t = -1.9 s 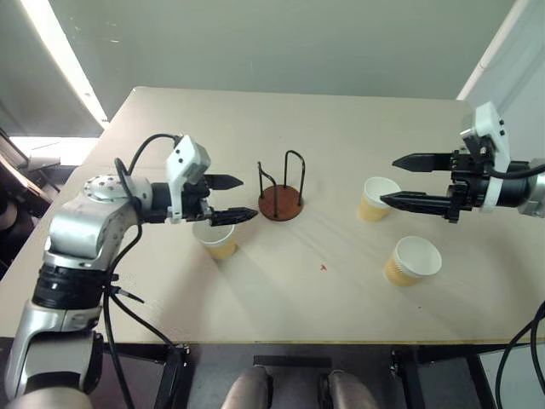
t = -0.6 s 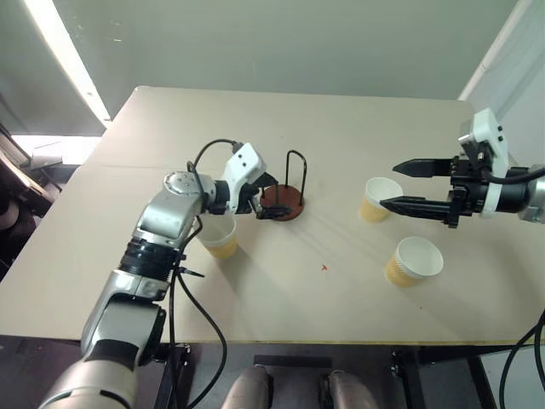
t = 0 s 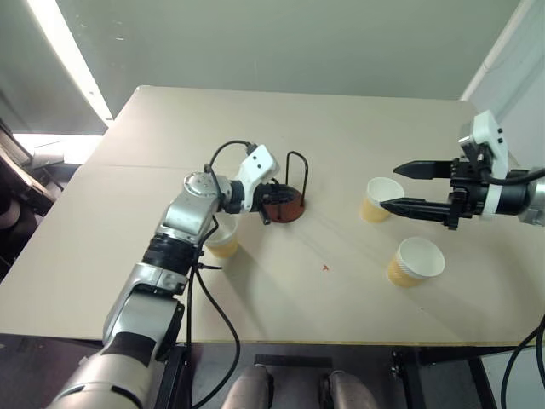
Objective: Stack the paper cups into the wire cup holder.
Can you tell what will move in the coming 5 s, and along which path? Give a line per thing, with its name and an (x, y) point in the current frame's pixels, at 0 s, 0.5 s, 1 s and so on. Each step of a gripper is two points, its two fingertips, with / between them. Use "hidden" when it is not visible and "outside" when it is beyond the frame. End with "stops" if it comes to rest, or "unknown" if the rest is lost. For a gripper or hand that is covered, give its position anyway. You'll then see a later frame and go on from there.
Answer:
wire cup holder with wooden base: (284, 191) (301, 199) (313, 217) (325, 235) (330, 243) stops
yellow and white paper cup: (380, 199) (380, 199) (380, 199) (380, 199) (380, 199) (380, 199) (380, 199) (376, 193) (366, 179) (348, 200) (332, 231)
left gripper: (291, 193)/(295, 197) (307, 199)/(310, 203) (314, 216)/(315, 234) (321, 233)/(319, 266) (314, 221)/(312, 260) (276, 183)/(279, 223) (253, 170)/(260, 208) (253, 175)/(260, 213) (257, 185)/(261, 225) (261, 188)/(263, 228) (260, 190)/(263, 230)
right gripper: (393, 171)/(380, 204) (404, 177)/(392, 210) (409, 181)/(396, 217) (413, 185)/(401, 223) (403, 177)/(391, 215) (390, 179)/(382, 216) (383, 193)/(380, 224) (381, 194)/(376, 217) (378, 180)/(366, 201) (358, 202)/(349, 220) (338, 213)/(344, 236)

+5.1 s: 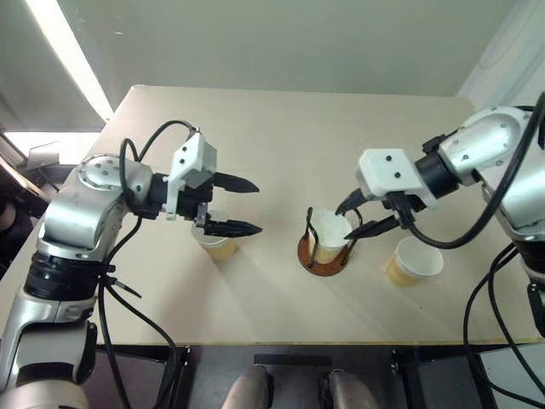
yellow and white paper cup: (217, 235) (217, 235) (217, 235) (219, 238) (264, 181) (330, 177) (335, 192) (337, 206) (335, 224) stops
left gripper: (260, 190)/(262, 230) (241, 202)/(241, 247) (216, 225)/(214, 268) (227, 245)/(231, 262) (263, 189)/(269, 202) (328, 180)/(333, 197) (332, 195)/(336, 212) (334, 209)/(336, 223) (359, 206)/(340, 236) (316, 149)/(304, 193) (272, 170)/(268, 212)
right gripper: (335, 214)/(343, 239) (336, 176)/(339, 210) (356, 181)/(361, 215) (360, 185)/(364, 218) (376, 177)/(378, 210) (397, 175)/(394, 208) (402, 176)/(399, 209) (406, 176)/(401, 210) (408, 177)/(402, 210) (411, 237)/(409, 271) (416, 255)/(415, 288)

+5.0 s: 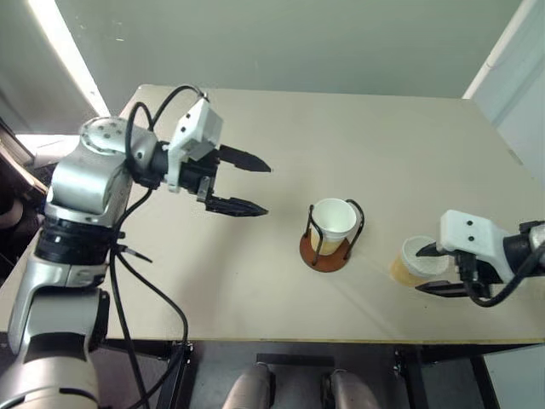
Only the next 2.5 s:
yellow and white paper cup: (421, 262) (415, 255) (408, 225) (376, 158) (335, 188) (332, 212)
left gripper: (272, 170)/(268, 212) (262, 171)/(260, 213) (255, 176)/(253, 217) (255, 183)/(252, 225) stops
right gripper: (416, 255)/(415, 288) (411, 255)/(406, 274) (408, 229)/(399, 242) (380, 165)/(368, 182) (338, 197)/(332, 211) (336, 220)/(332, 232)

